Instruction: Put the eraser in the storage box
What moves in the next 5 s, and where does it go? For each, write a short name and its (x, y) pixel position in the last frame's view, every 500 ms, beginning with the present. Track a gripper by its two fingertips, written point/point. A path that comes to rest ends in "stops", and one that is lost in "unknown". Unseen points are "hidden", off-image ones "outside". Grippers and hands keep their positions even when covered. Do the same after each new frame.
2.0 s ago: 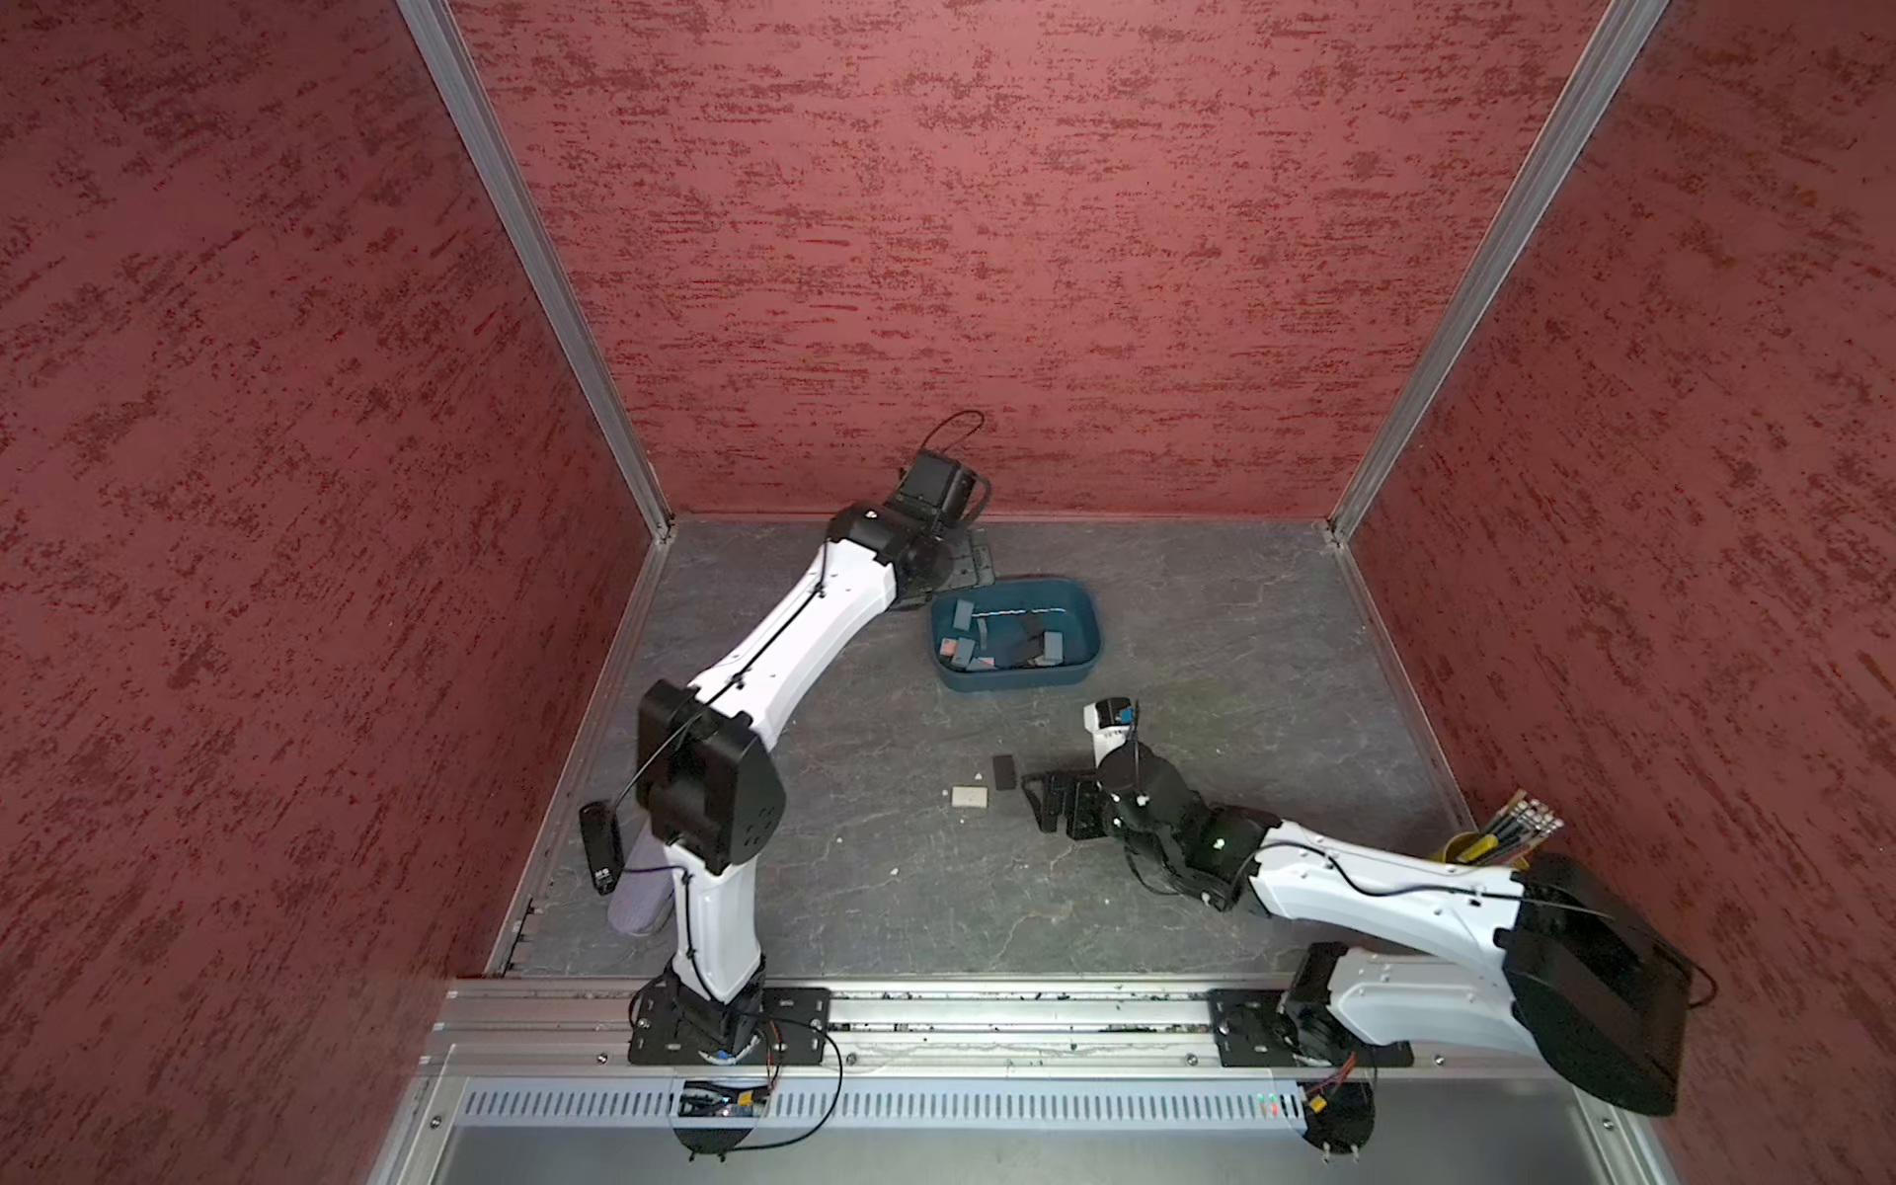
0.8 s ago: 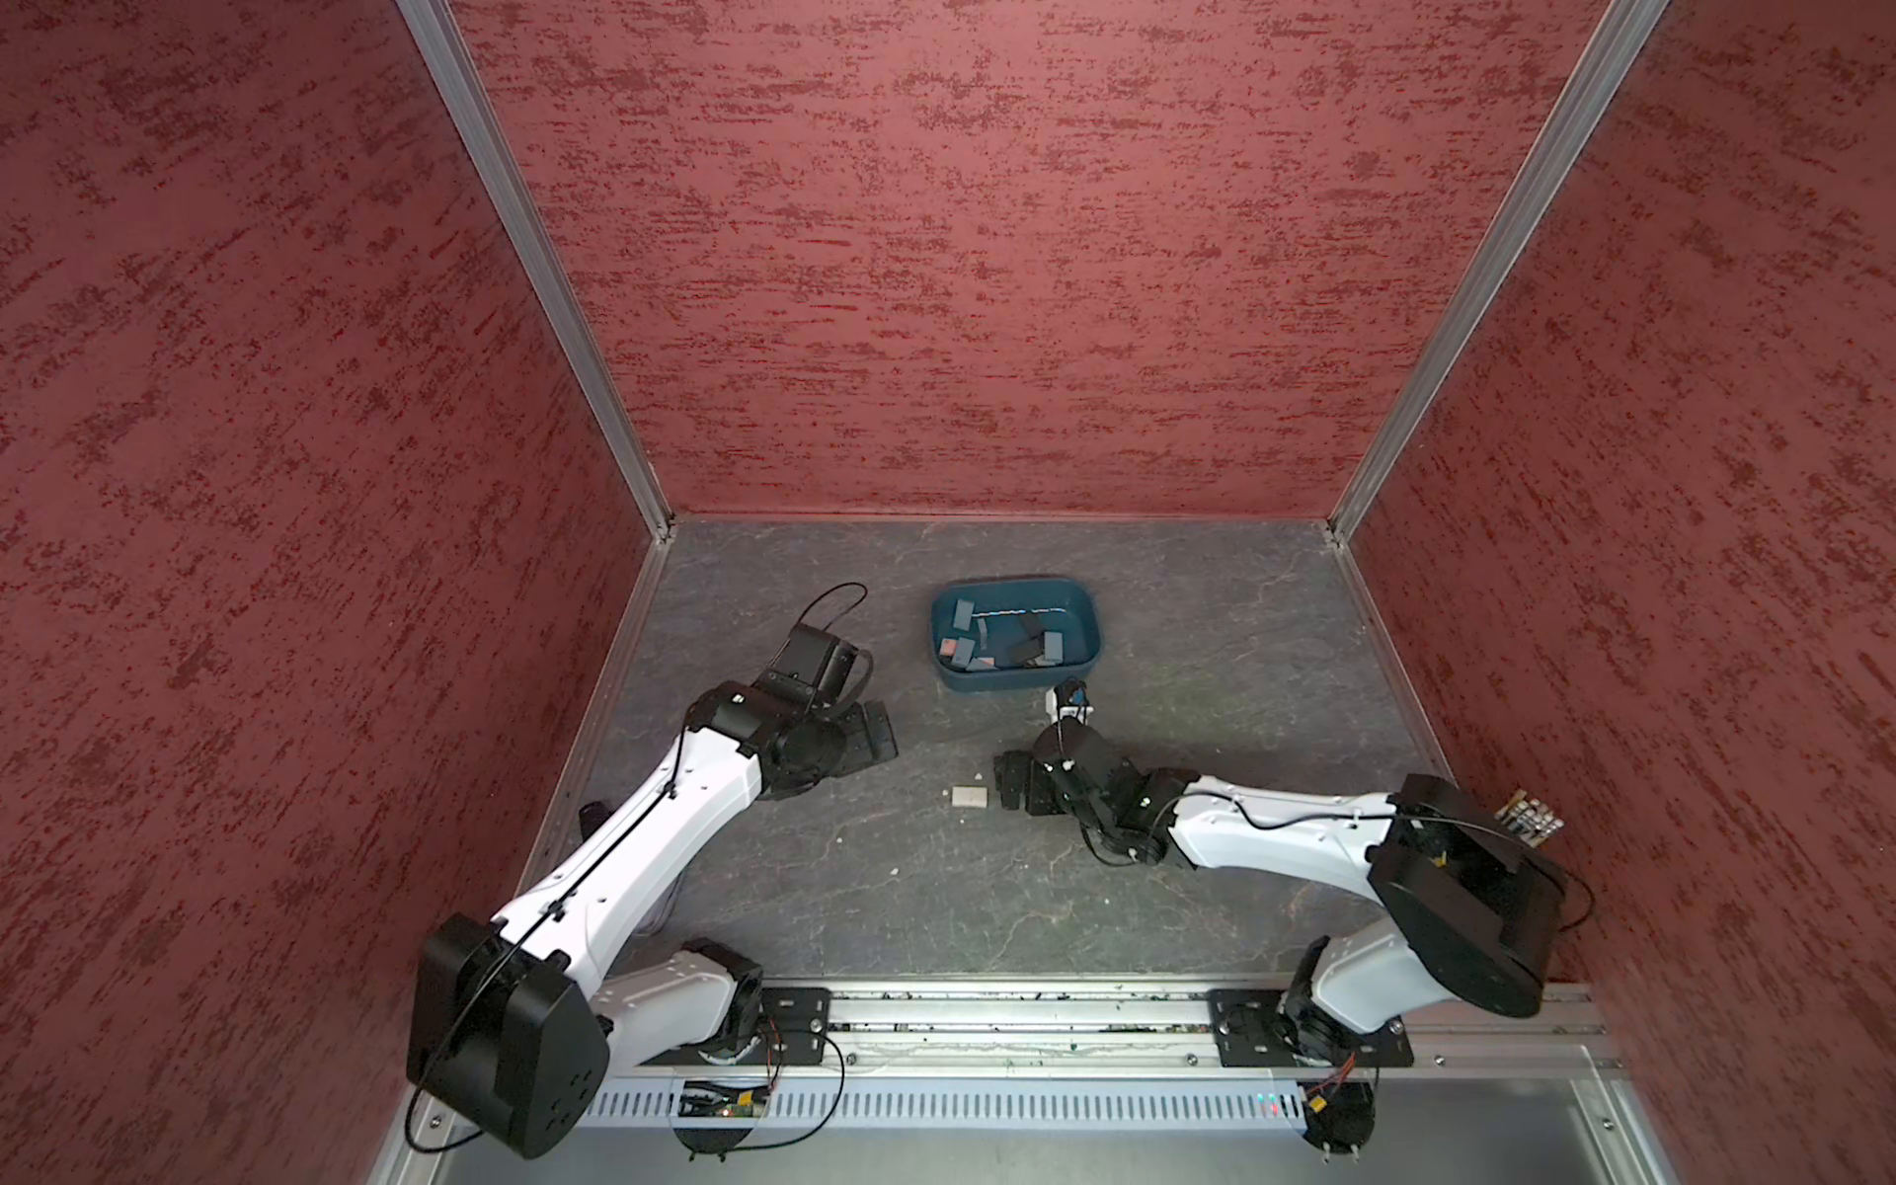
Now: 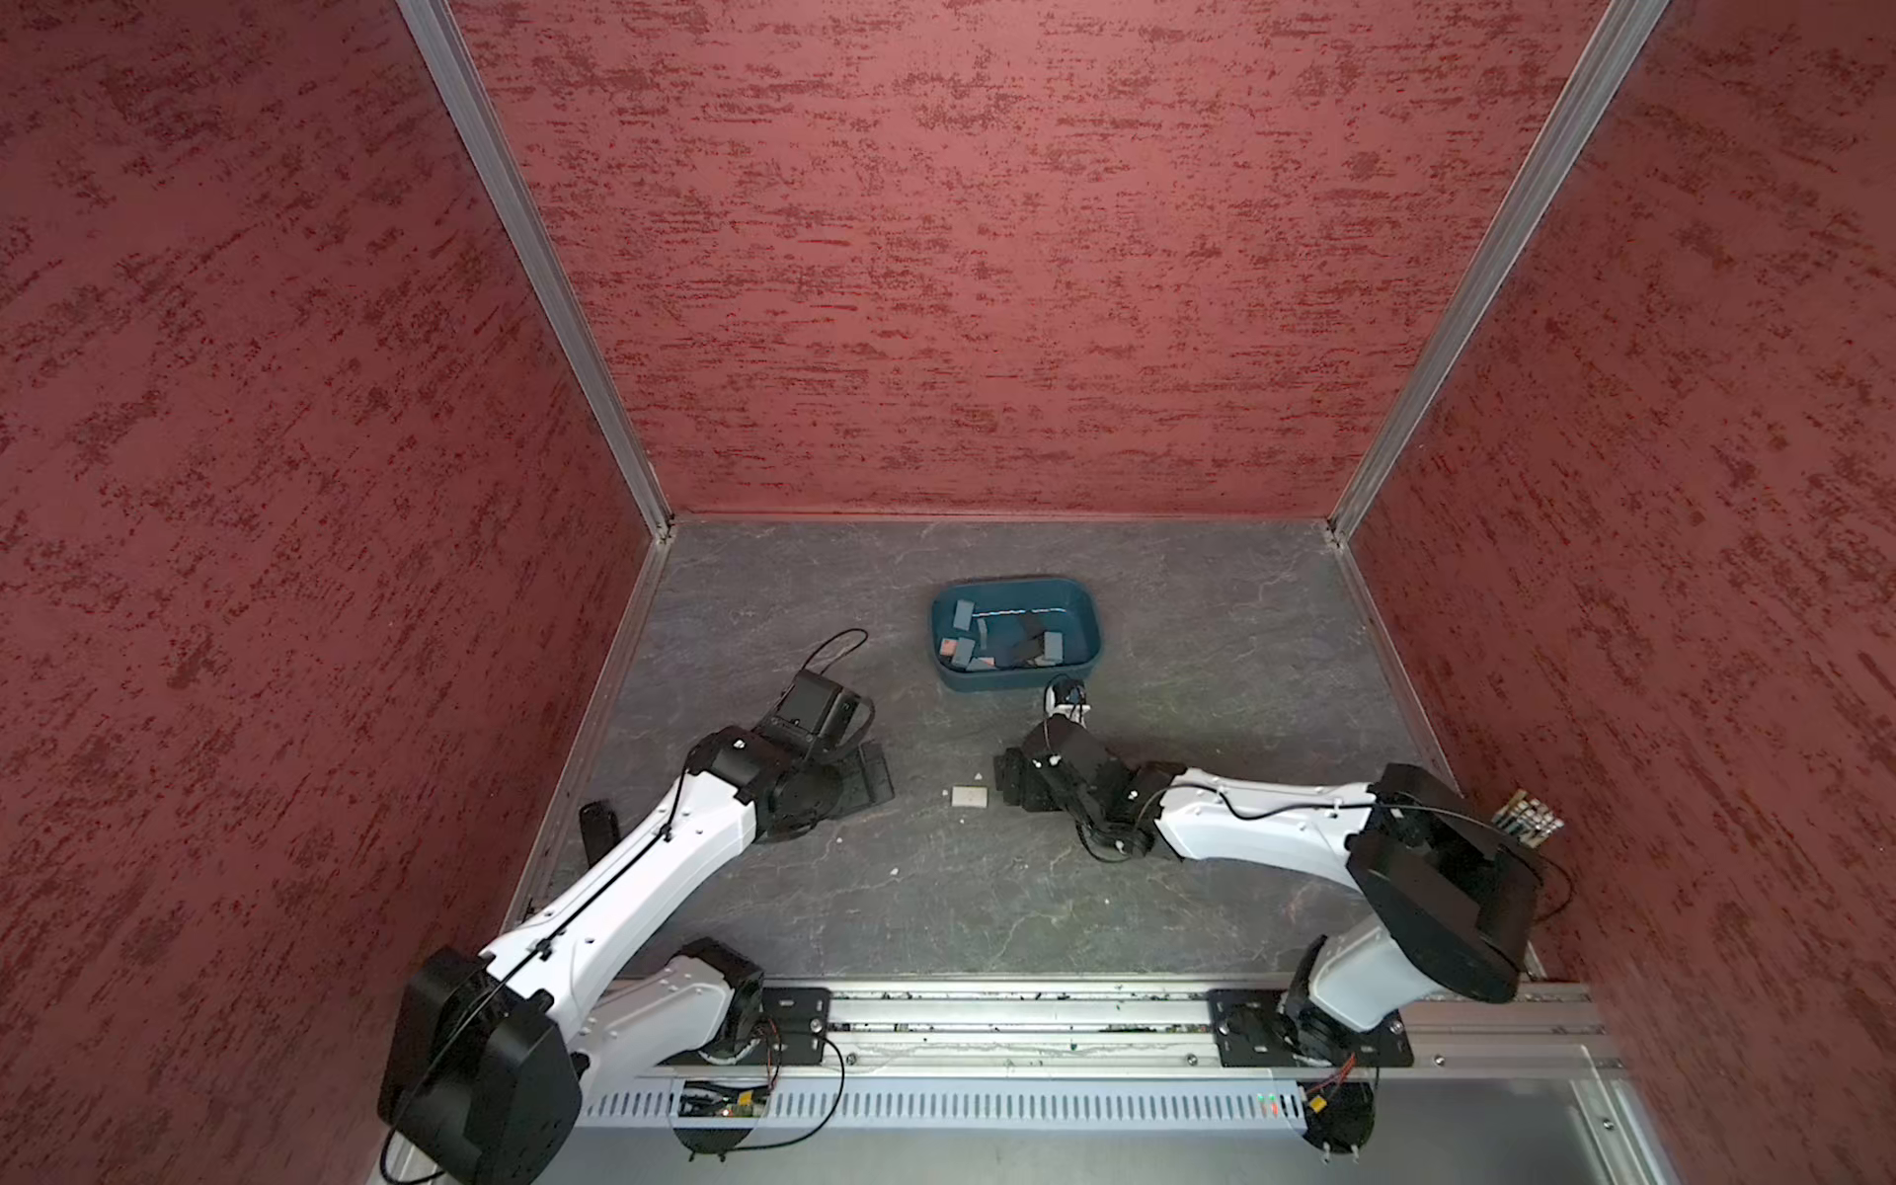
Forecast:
robot's left gripper: (810, 810)/(884, 783) (810, 818)/(884, 790) (813, 818)/(887, 790) (818, 827)/(891, 799) (822, 828)/(895, 801) (825, 831)/(899, 805) (827, 831)/(900, 805) (827, 832)/(900, 805) (825, 841)/(899, 815) (832, 843)/(906, 818) (841, 855)/(915, 833)
robot's right gripper: (1001, 763)/(1060, 761) (985, 765)/(1040, 762) (986, 776)/(1027, 773) (990, 776)/(1017, 774) (995, 776)/(1012, 775) (998, 775)/(1010, 775) (1000, 774)/(1011, 774) (1003, 770)/(1014, 770) (1010, 762)/(1021, 761) (1007, 679)/(1017, 679) (1021, 598)/(1031, 599)

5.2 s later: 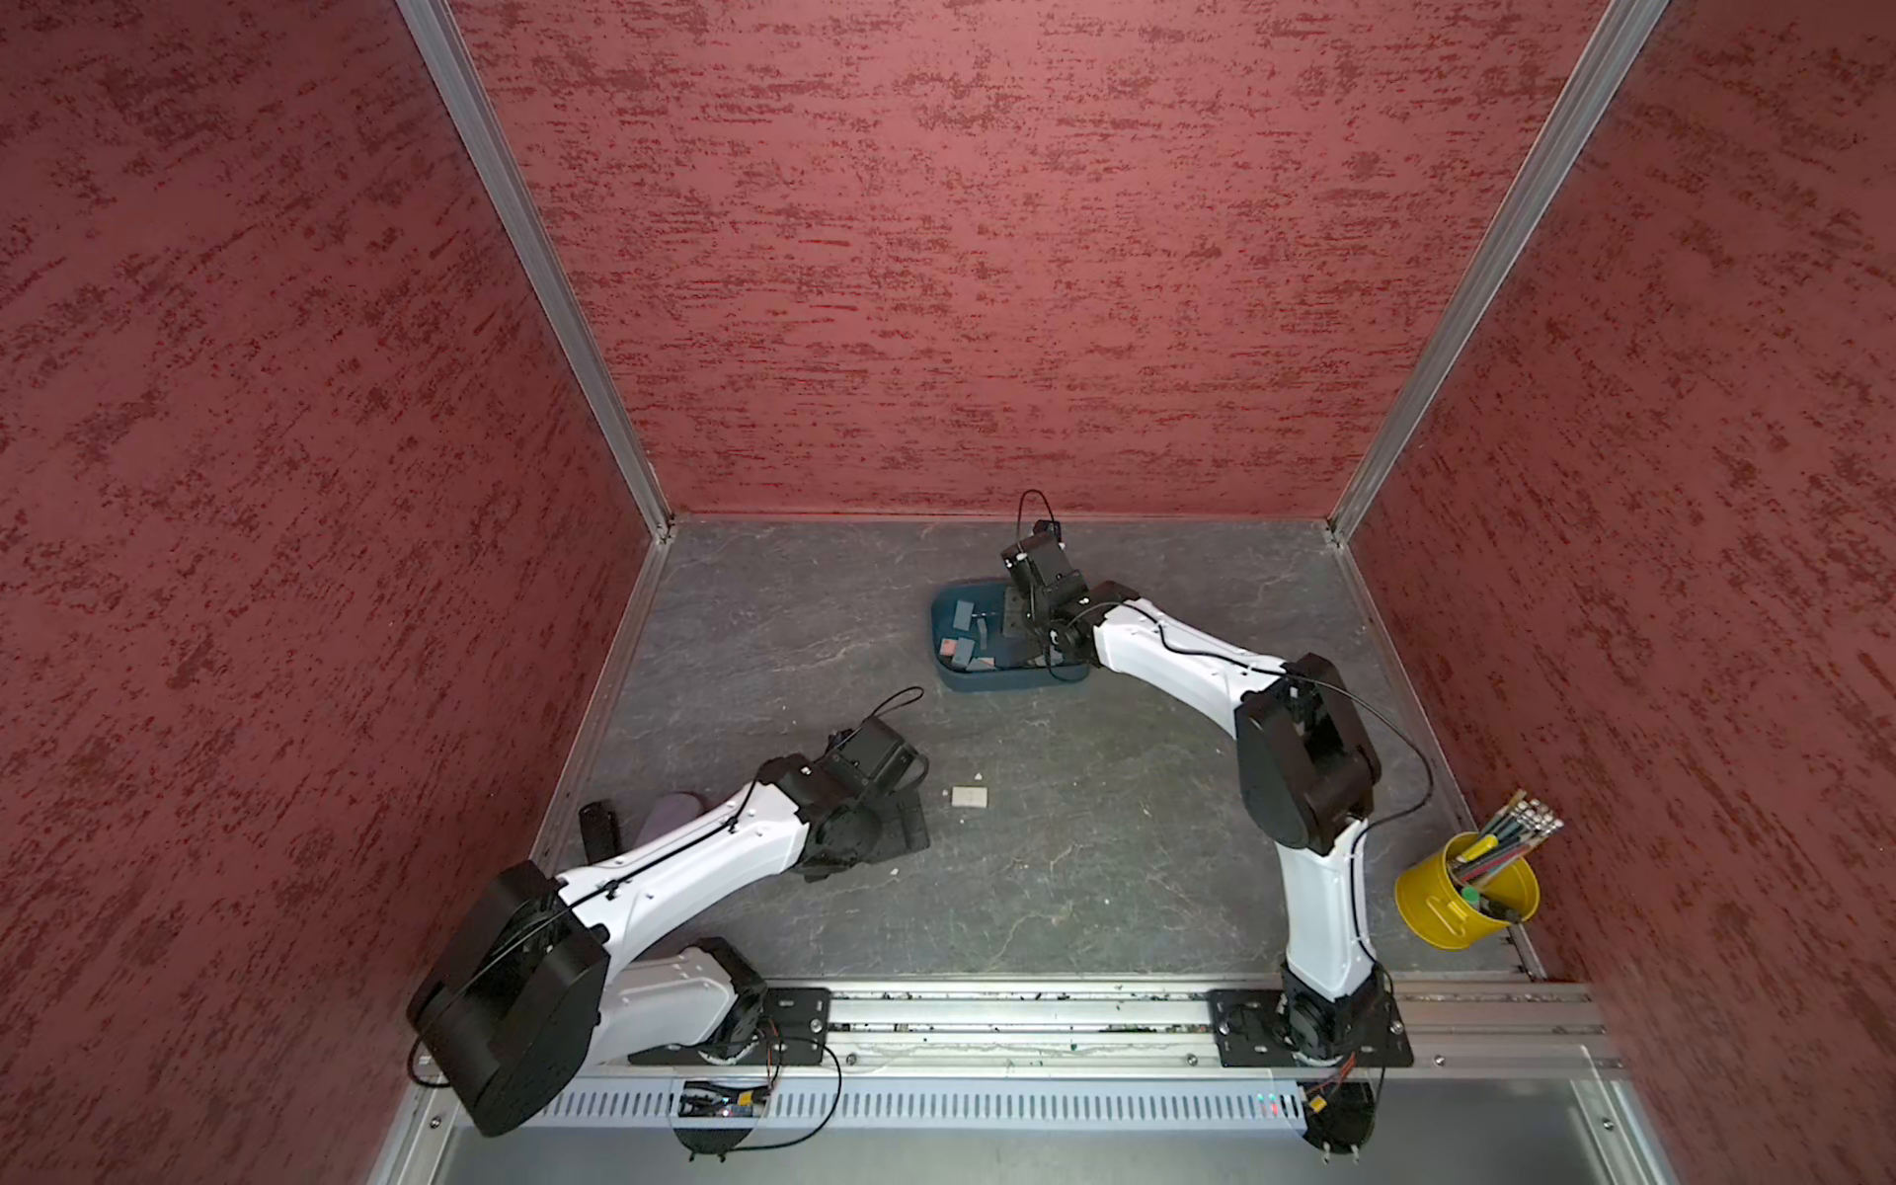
robot's left gripper: (843, 857)/(917, 835) (846, 854)/(921, 834) (850, 850)/(925, 830) (869, 831)/(944, 814) (905, 815)/(980, 806) (924, 810)/(997, 809) (939, 804)/(994, 806) (949, 804)/(984, 805) (951, 803)/(981, 804) (948, 793)/(979, 794) (943, 788)/(975, 789)
robot's right gripper: (1023, 601)/(1033, 601) (1027, 612)/(1037, 612) (1008, 604)/(1059, 604) (1039, 572)/(1105, 578) (1095, 609)/(1168, 620) (1123, 609)/(1195, 624) (1121, 617)/(1192, 633) (1118, 616)/(1187, 632) (1114, 620)/(1183, 635) (1109, 626)/(1176, 642) (1107, 635)/(1175, 651)

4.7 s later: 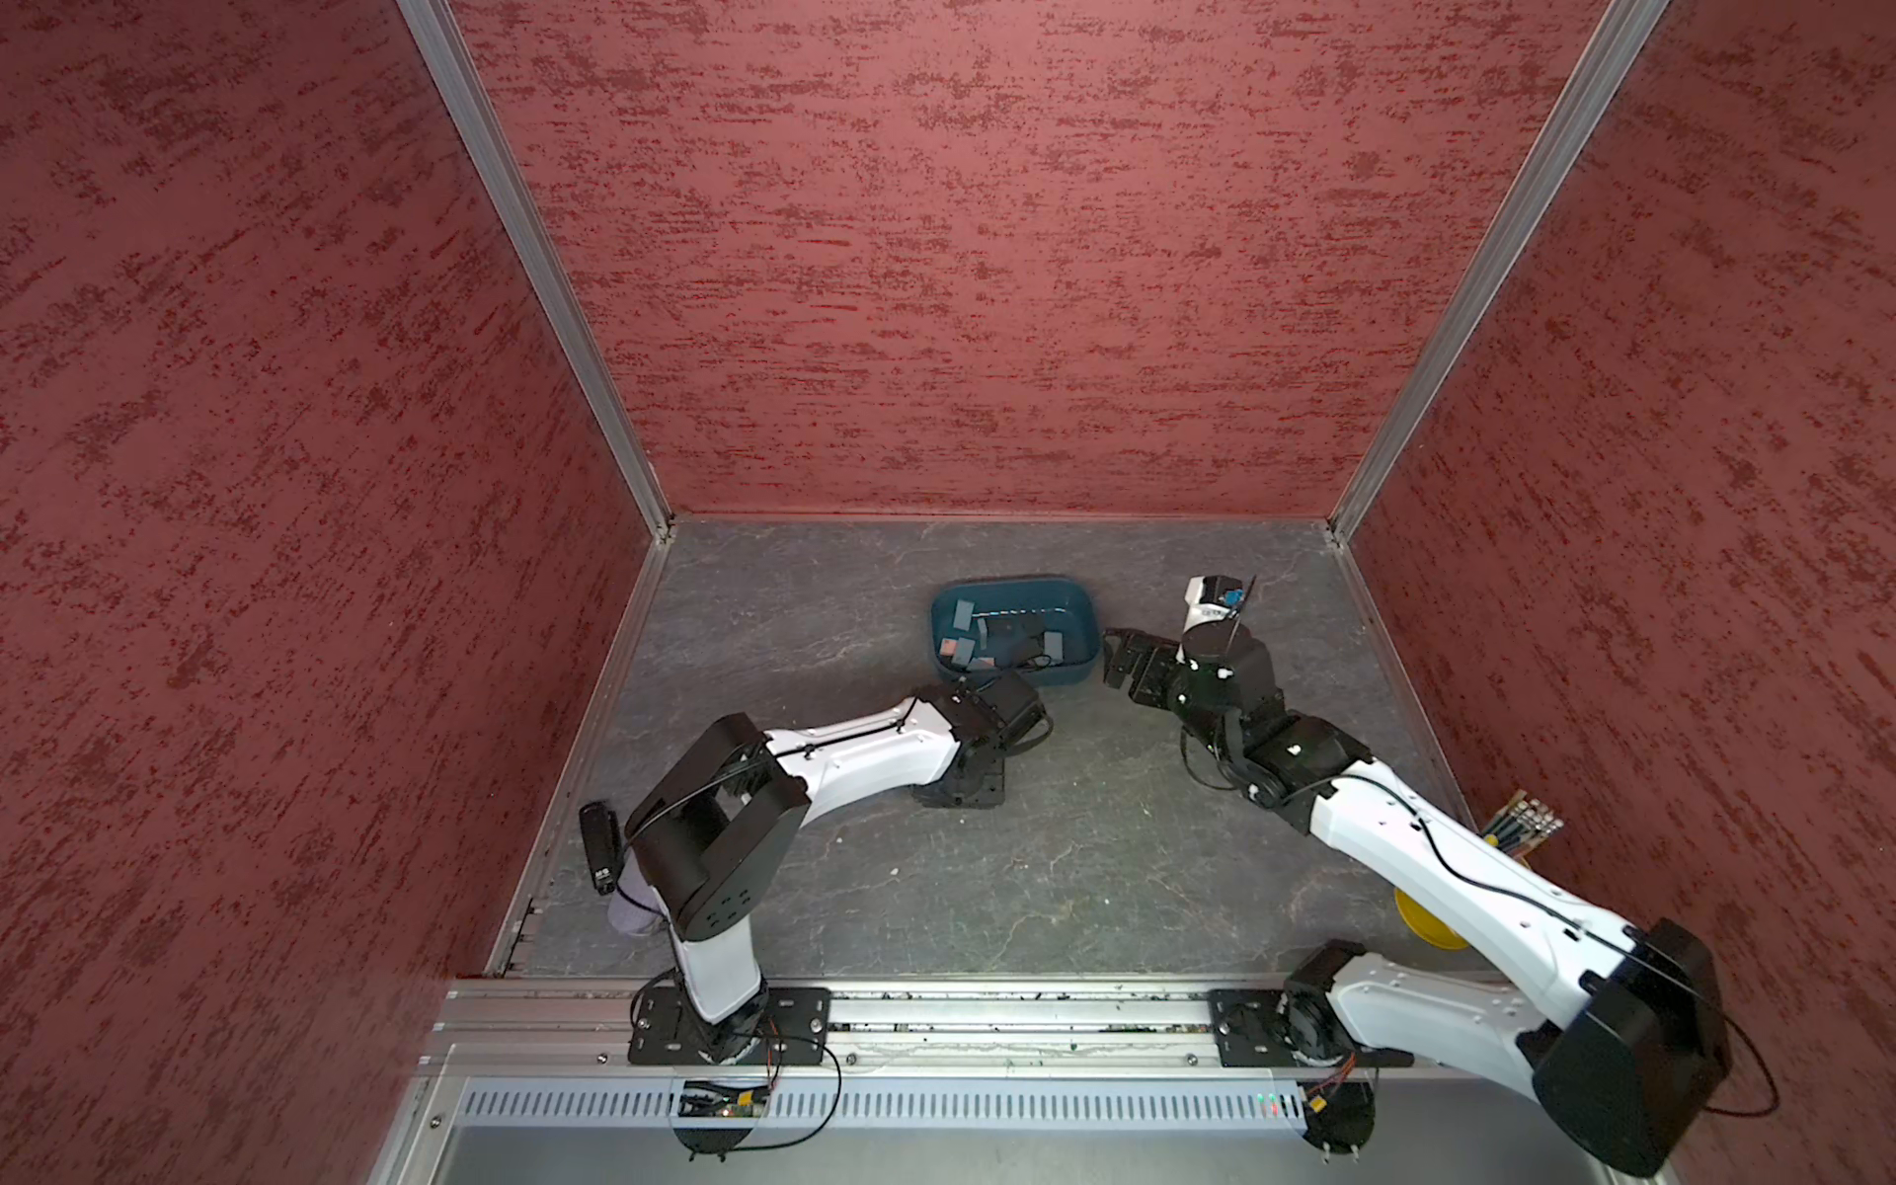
robot's left gripper: (945, 791)/(977, 792) (938, 783)/(969, 784) (945, 694)/(978, 693) (961, 633)/(992, 633) (966, 637)/(1004, 639) (957, 631)/(1024, 632) (935, 609)/(1013, 608) (842, 685)/(926, 680) (771, 732)/(858, 726) (735, 745)/(823, 736) (739, 742)/(827, 734)
robot's right gripper: (1108, 631)/(1176, 647) (1106, 645)/(1174, 660) (1107, 665)/(1174, 680) (1110, 666)/(1176, 680) (1114, 669)/(1181, 682) (1121, 666)/(1189, 679) (1140, 656)/(1211, 670) (1156, 655)/(1230, 670) (1204, 652)/(1280, 679) (1224, 669)/(1303, 696) (1262, 657)/(1341, 687)

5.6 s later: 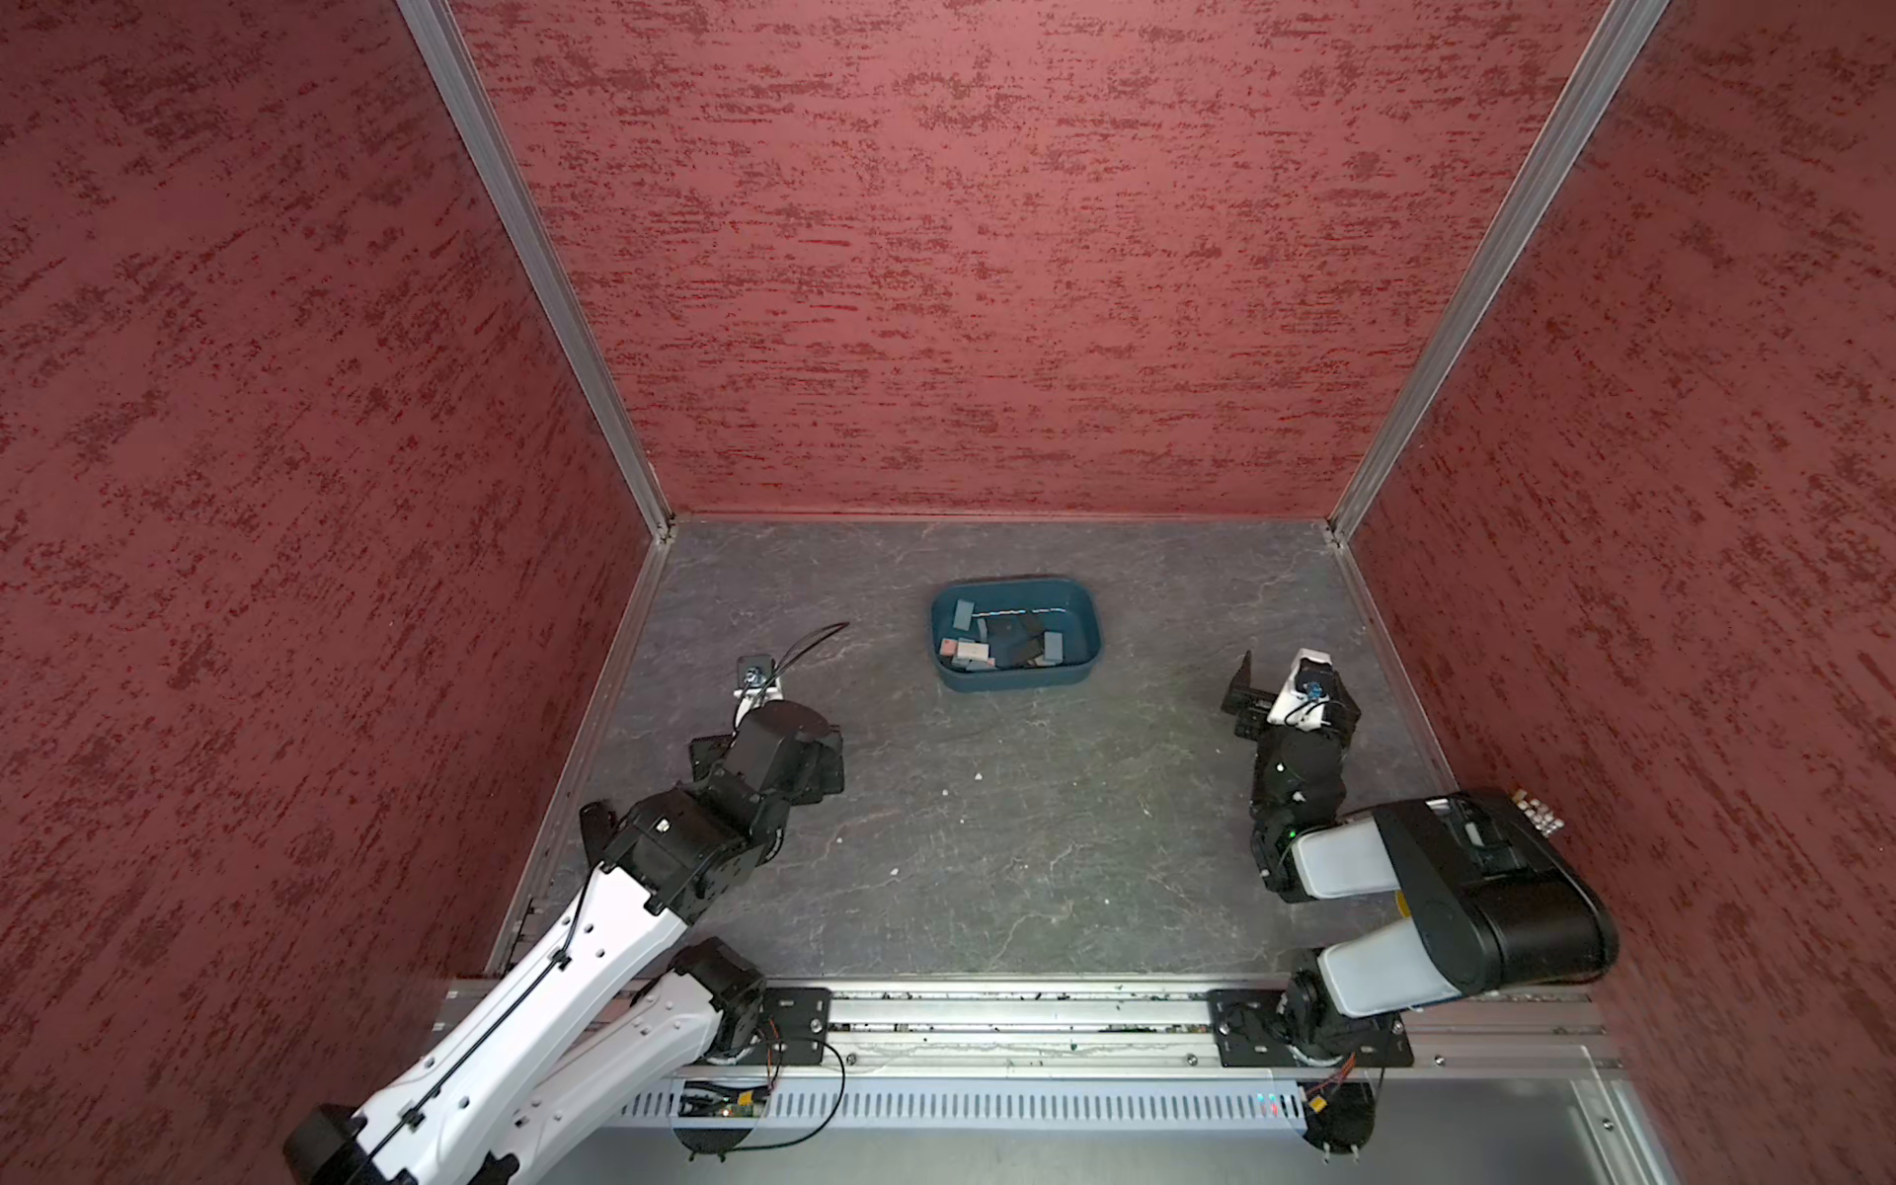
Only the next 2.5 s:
robot's left gripper: (736, 739)/(824, 732) (712, 719)/(799, 700) (689, 695)/(767, 672) (717, 680)/(789, 665) (729, 668)/(799, 657) (731, 666)/(802, 656)

